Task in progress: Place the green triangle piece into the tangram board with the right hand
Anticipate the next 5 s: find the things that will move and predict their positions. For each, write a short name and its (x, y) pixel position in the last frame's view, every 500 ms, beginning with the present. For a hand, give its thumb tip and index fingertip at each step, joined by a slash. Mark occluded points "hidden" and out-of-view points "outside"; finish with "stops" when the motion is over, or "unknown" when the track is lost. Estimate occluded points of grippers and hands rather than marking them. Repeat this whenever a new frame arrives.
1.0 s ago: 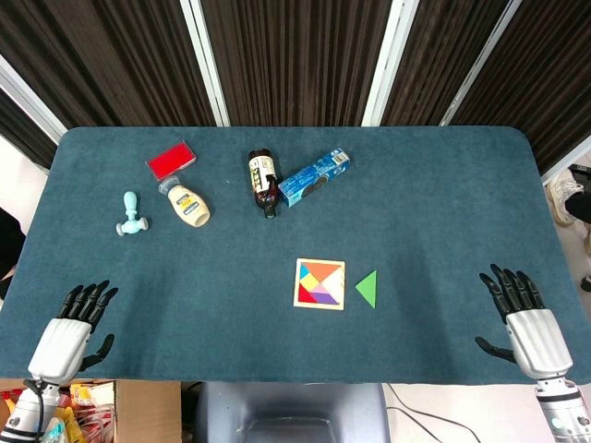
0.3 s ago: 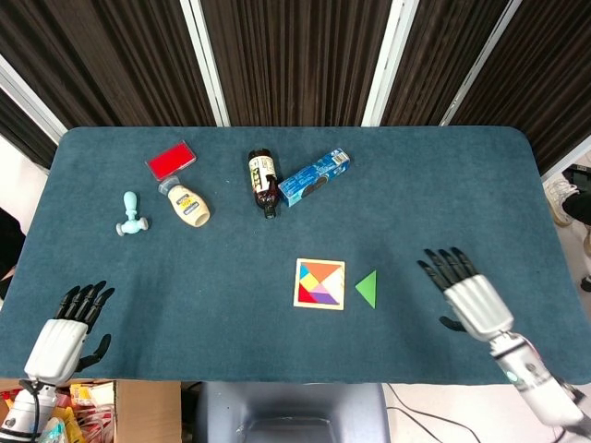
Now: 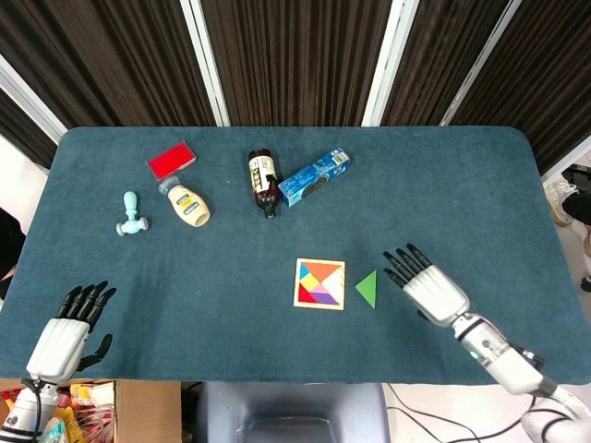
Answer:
green triangle piece: (368, 289) (368, 289) (368, 289) (368, 289) (367, 289) (360, 286) (346, 281) (338, 281) (334, 283) stops
left robot hand: (110, 335)/(115, 289) (107, 333)/(113, 287) (103, 331)/(108, 285) (103, 333)/(108, 286) (103, 334)/(109, 288) (102, 334)/(107, 287) (100, 333)/(104, 286) stops
right robot hand: (416, 308)/(384, 269) (385, 289)/(370, 269) (369, 291)/(355, 272) (368, 292)/(355, 274) (368, 291)/(355, 273) (360, 288)/(346, 269) (344, 283)/(328, 263) (334, 284)/(318, 263) (331, 286)/(314, 268) (330, 287)/(313, 271) (329, 288)/(312, 273)

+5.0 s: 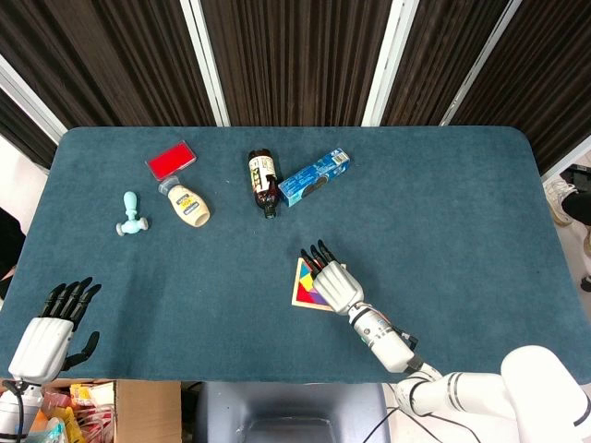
right robot hand: (329, 288)/(312, 273) (330, 289)/(312, 273) (328, 301)/(309, 289) (328, 301)/(310, 291) (336, 301)/(318, 289) (339, 294)/(320, 279) (341, 289)/(323, 266) (343, 293)/(327, 275) (345, 297)/(328, 280) (357, 310)/(341, 293) (361, 311)/(345, 295)

